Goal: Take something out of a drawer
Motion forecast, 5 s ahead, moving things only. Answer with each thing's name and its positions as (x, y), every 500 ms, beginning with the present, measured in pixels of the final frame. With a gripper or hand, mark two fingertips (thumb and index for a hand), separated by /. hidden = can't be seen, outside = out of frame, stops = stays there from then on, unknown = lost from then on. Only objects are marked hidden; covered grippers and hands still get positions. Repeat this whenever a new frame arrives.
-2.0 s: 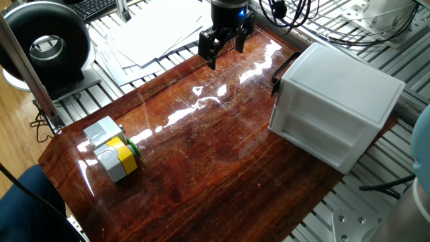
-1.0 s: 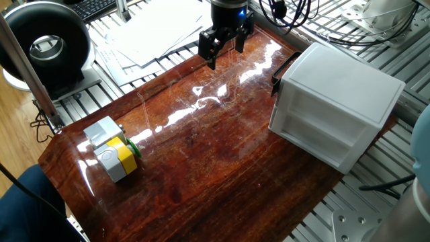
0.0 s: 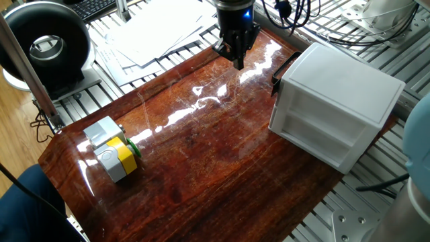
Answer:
white plastic drawer cabinet: (334, 106) (334, 106) (334, 106) (334, 106) (334, 106) (334, 106) (325, 101) (320, 97) (310, 90) (300, 83) (290, 78)
translucent drawer with black handle: (333, 96) (333, 96) (333, 96) (333, 96) (333, 96) (333, 96) (324, 91) (318, 87) (308, 80) (298, 73) (288, 68)
human hand on the right: outside outside outside outside (273, 182)/(305, 192) (334, 128)/(365, 143) (343, 105)/(376, 118) (335, 102)/(368, 112) (322, 95)/(356, 103) (310, 87)/(343, 95) (299, 81)/(330, 87)
gripper: (239, 67)/(239, 67) (242, 67)/(242, 67) (253, 60)/(253, 60) (260, 43)/(260, 40) (255, 45)/(252, 41) (270, 50)/(268, 48) (277, 54)/(276, 54) (273, 52)/(272, 52) (262, 43)/(262, 43) (254, 40)/(254, 40) (242, 31)/(242, 31)

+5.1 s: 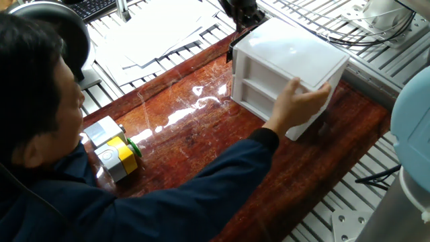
white plastic drawer cabinet: (288, 77) (284, 76) (282, 74) stops
translucent drawer with black handle: (286, 67) (282, 65) (280, 63) stops
human hand on the right: (296, 79)/(328, 85) (270, 119)/(294, 124) (232, 186)/(243, 189) (201, 239)/(201, 241) (199, 239)/(200, 241) stops
gripper: (241, 30)/(241, 30) (231, 25)/(231, 24) (224, 21)/(224, 21) (225, 32)/(225, 32) (221, 39)/(217, 34) (217, 50)/(211, 43) (216, 53)/(209, 47) (222, 53)/(214, 47) (226, 52)/(219, 47) stops

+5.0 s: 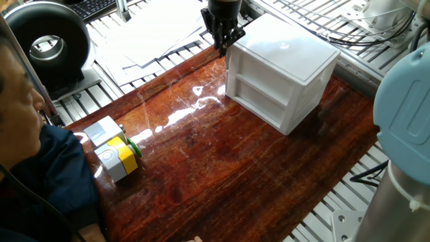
translucent drawer with black handle: (278, 62) (278, 62) (278, 62) (277, 62) (277, 62) (276, 62) (275, 62) (275, 63) (275, 65) (274, 65) (269, 61)
gripper: (223, 52)/(218, 47) (221, 49)/(219, 47) (220, 47)/(220, 47) (219, 46)/(219, 45) (218, 46)/(218, 45) (218, 46)/(218, 45) (216, 45)/(216, 45) (216, 47)/(216, 47) stops

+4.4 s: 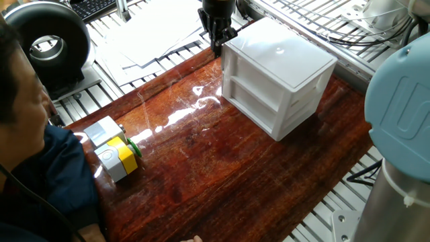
white plastic drawer cabinet: (277, 77) (277, 78) (277, 78) (276, 78) (272, 77) (269, 75) (266, 73) stops
translucent drawer with black handle: (275, 66) (270, 62) (265, 58) (259, 54) (255, 52) (250, 49) (247, 47) stops
gripper: (215, 50)/(215, 49) (216, 49)/(215, 49) (213, 46)/(213, 46) (205, 40)/(205, 40) (198, 36)/(198, 35) (194, 32)/(194, 32) (190, 30)/(190, 29) (191, 30)/(190, 30) (190, 30)/(186, 26) (186, 25)/(183, 22) (192, 9)/(191, 9)

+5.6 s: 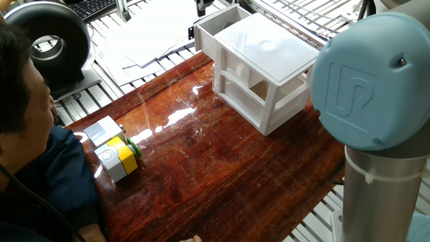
white plastic drawer cabinet: (265, 73) (265, 73) (265, 73) (265, 73) (265, 73) (268, 73) (270, 73) (277, 78) (290, 90) stops
translucent drawer with black handle: (244, 45) (244, 45) (244, 45) (244, 45) (244, 45) (246, 46) (248, 46) (253, 51) (264, 63) stops
human hand on the right: (196, 237)/(200, 241) (196, 237)/(200, 241) (196, 237)/(200, 241) (217, 186)/(226, 193) (243, 121)/(259, 132) (255, 109)/(271, 119) (267, 97)/(283, 107) (269, 104)/(285, 112) (262, 134)/(278, 137) (173, 238)/(179, 241) outside
gripper: (202, 15)/(202, 14) (209, 14)/(209, 14) (207, 15)/(207, 15) (209, 16)/(209, 16) (208, 15)/(207, 14) (204, 15)/(204, 14) (199, 14)/(198, 14) (197, 14)/(197, 14) (197, 16)/(197, 15) (206, 28)/(206, 27) (210, 30)/(210, 30)

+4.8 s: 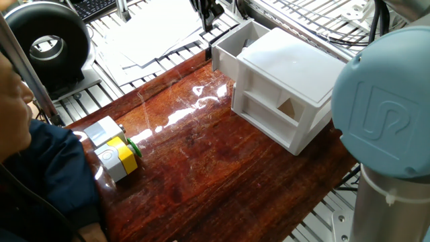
translucent drawer with black handle: (264, 63) (264, 63) (264, 63) (264, 63) (264, 63) (264, 63) (262, 62) (260, 61) (258, 59) stops
gripper: (209, 29)/(209, 29) (211, 30)/(210, 30) (212, 30)/(212, 30) (225, 29)/(224, 29) (230, 32)/(230, 32) (232, 37)/(232, 36) (229, 39)/(229, 39) (225, 35)/(225, 35) (221, 30)/(221, 30) (224, 28)/(219, 24) (227, 34)/(220, 20)

